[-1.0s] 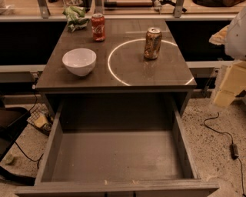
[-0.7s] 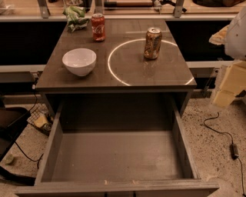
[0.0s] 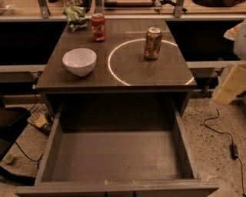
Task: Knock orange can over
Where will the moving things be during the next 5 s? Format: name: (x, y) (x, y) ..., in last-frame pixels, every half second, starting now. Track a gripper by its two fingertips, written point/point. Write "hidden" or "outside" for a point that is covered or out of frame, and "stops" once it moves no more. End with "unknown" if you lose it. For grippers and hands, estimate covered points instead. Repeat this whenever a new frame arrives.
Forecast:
robot gripper: (214, 104)/(225, 35) (208, 85)/(236, 27) (198, 72)/(234, 28) (188, 61)/(229, 27) (183, 53)/(224, 23) (176, 46)/(216, 21) (163, 42)/(198, 23) (155, 42)/(187, 25) (146, 45)/(176, 28) (142, 48)/(165, 33) (143, 44)/(153, 37)

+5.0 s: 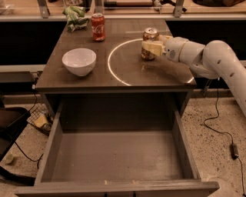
orange can: (150, 44) (148, 44) (146, 45) (149, 42) (152, 38) (154, 44) (152, 51) (149, 56) stops
robot gripper: (143, 44)/(153, 37) (142, 45)/(152, 37) (141, 45)/(150, 37) (143, 43)/(151, 34) (145, 40)/(153, 31) (147, 47)/(154, 37) (145, 56)/(150, 45) (142, 63)/(147, 52) (141, 64)/(146, 53) (141, 65)/(146, 52) (140, 66)/(146, 50)

